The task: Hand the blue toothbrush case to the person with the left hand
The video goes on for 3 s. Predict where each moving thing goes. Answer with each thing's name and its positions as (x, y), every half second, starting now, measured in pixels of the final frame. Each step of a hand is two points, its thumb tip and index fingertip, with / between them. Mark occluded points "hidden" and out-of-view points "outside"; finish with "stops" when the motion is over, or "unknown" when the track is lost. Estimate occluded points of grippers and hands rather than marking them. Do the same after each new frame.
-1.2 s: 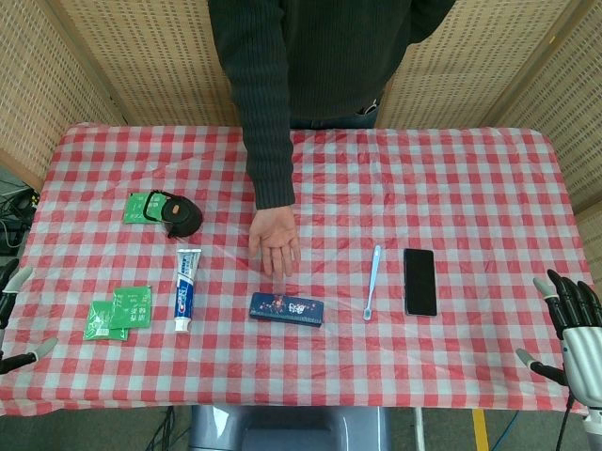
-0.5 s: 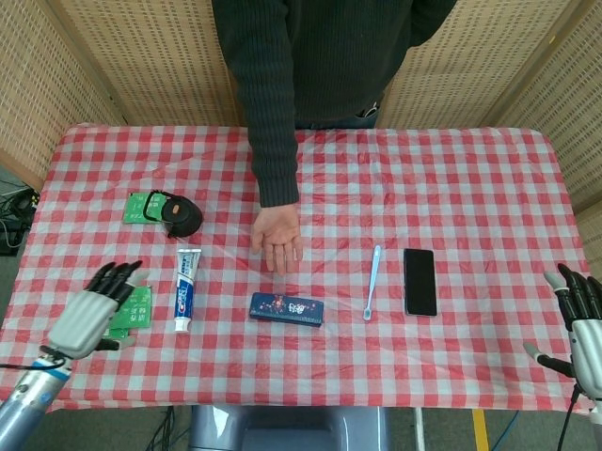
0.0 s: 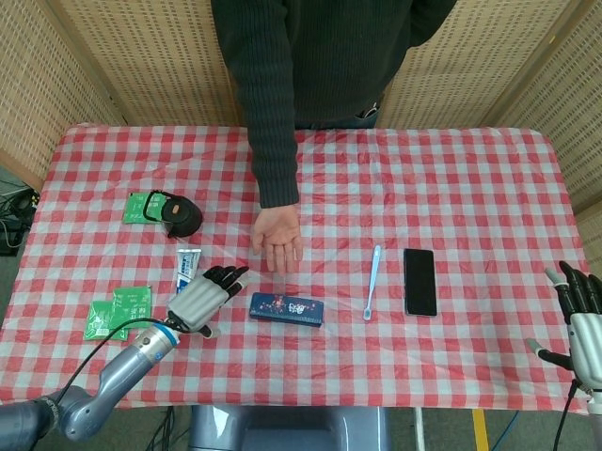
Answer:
dark blue toothbrush case: (286, 309) (285, 310) (283, 316) (284, 321) (271, 276) (276, 246) (276, 242)
left robot hand: (219, 333)/(249, 278) (269, 333)/(299, 290) (278, 331)/(301, 299) (272, 337)/(300, 308) (261, 295)/(289, 256) (274, 266)/(297, 215) (251, 242)/(268, 170)

